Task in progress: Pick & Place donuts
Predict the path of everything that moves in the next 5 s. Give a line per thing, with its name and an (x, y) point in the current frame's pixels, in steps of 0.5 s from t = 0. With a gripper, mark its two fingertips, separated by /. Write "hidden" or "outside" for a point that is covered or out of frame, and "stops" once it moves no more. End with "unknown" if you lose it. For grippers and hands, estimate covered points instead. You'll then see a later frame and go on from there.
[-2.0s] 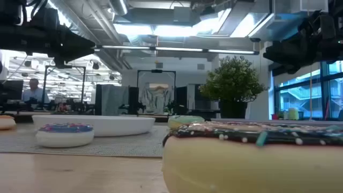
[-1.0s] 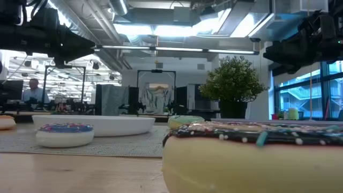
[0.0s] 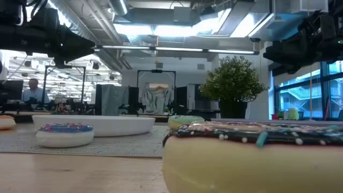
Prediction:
robot's right gripper: (265, 51)/(263, 56) (265, 51)/(263, 56) (265, 51)/(263, 56) (265, 51)/(263, 56) (265, 45)/(263, 55) (264, 44)/(262, 63) (274, 2)/(264, 29) (267, 3)/(268, 29) outside outside outside

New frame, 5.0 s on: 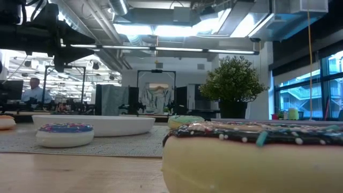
teal frosted donut: hidden hidden hidden hidden hidden hidden (297, 103) (302, 111) (307, 119) stops
robot's left gripper: (94, 52)/(95, 42) (94, 52)/(95, 42) (94, 52)/(95, 42) (94, 52)/(95, 42) (94, 53)/(95, 44) (94, 53)/(95, 44) (94, 53)/(95, 44) (94, 53)/(95, 44) (94, 53)/(95, 44) (94, 54)/(95, 43) (95, 33)/(95, 22)
robot's right gripper: outside outside outside outside (327, 51)/(335, 60) (273, 85)/(279, 89) (300, 122)/(303, 122) (307, 125)/(312, 124) (293, 98)/(297, 103) (258, 73)/(260, 80) (254, 53)/(256, 63)

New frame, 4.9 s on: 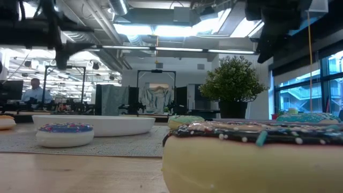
orange frosted donut: (2, 122) (2, 122) (2, 122) (2, 122) (2, 123) (1, 122) (1, 121) (4, 117) (13, 111) (48, 99) (92, 98)
robot's left gripper: (95, 42)/(94, 30) (83, 55)/(87, 49) (8, 98)/(19, 97) outside/(3, 108) outside outside outside outside/(2, 115) (3, 112)/(4, 112) (56, 89)/(56, 89) (95, 91)/(96, 91)
robot's right gripper: (257, 54)/(259, 64) (245, 52)/(248, 62) (244, 53)/(246, 62) (244, 53)/(246, 62) (244, 53)/(247, 62) (244, 53)/(247, 62) (246, 56)/(249, 64) stops

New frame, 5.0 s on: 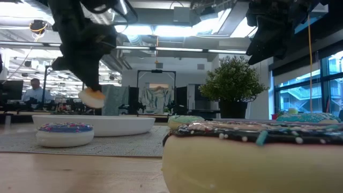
orange frosted donut: (92, 98) (87, 115) (87, 116) stops
robot's left gripper: (95, 91)/(96, 91) (92, 109)/(92, 109) (91, 110)/(92, 110) (78, 112)/(84, 112) (79, 90)/(86, 88) (106, 57)/(113, 50) (114, 52)/(119, 45) (141, 42)/(146, 35) (173, 69)/(178, 63) (185, 103)/(190, 100) (184, 102)/(188, 100)
robot's right gripper: (247, 56)/(249, 64) (246, 56)/(249, 64) (246, 56)/(249, 64) (246, 56)/(249, 64) (246, 55)/(248, 64) (244, 53)/(246, 62) (240, 22)/(239, 35) (229, 14)/(230, 27) (233, 13)/(232, 27) (235, 17)/(236, 31) (236, 18)/(236, 32)

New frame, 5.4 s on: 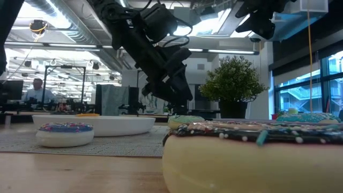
green donut with chocolate drizzle: (186, 123) (186, 123) (186, 123) (186, 123) (187, 122) (190, 111) (198, 66) (199, 48) (200, 37) (200, 38) (201, 40)
robot's left gripper: (181, 105)/(191, 99) (172, 111)/(183, 106) (172, 114)/(183, 109) (172, 125)/(184, 121) (176, 125)/(183, 122) (182, 114)/(186, 113) (191, 56)/(193, 53) (193, 40)/(195, 37) (193, 39)/(195, 36) (192, 40)/(196, 35) (190, 39)/(196, 31)
robot's right gripper: (236, 18)/(236, 32) (236, 18)/(236, 32) (236, 18)/(236, 32) (236, 18)/(236, 32) (236, 18)/(236, 32) (240, 12)/(240, 28) (220, 31)/(230, 49) (203, 20)/(214, 42) (205, 23)/(212, 39) (207, 28)/(211, 35) (208, 30)/(211, 36)

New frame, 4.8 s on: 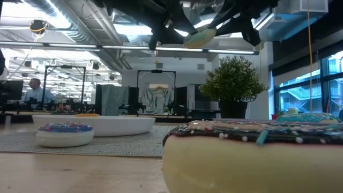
green donut with chocolate drizzle: (200, 39) (202, 41) (220, 62) (238, 82) (256, 102) (259, 109) (260, 111) (263, 116) stops
robot's left gripper: (191, 41)/(197, 33) (182, 38)/(188, 30) (164, 37)/(170, 32) (165, 37)/(170, 32) (165, 37)/(171, 31) (165, 37)/(171, 31) (165, 37)/(171, 31) (165, 37)/(171, 31) (164, 39)/(169, 34) (134, 55)/(134, 45) (91, 50)/(73, 40)
robot's right gripper: (208, 30)/(211, 36) (209, 31)/(212, 37) (241, 43)/(244, 50) (254, 63)/(256, 68) (263, 89)/(264, 94) (266, 98)/(268, 102) (267, 98)/(271, 104) (267, 93)/(271, 97) (276, 70)/(275, 80) (262, 71)/(262, 78) (249, 76)/(250, 79)

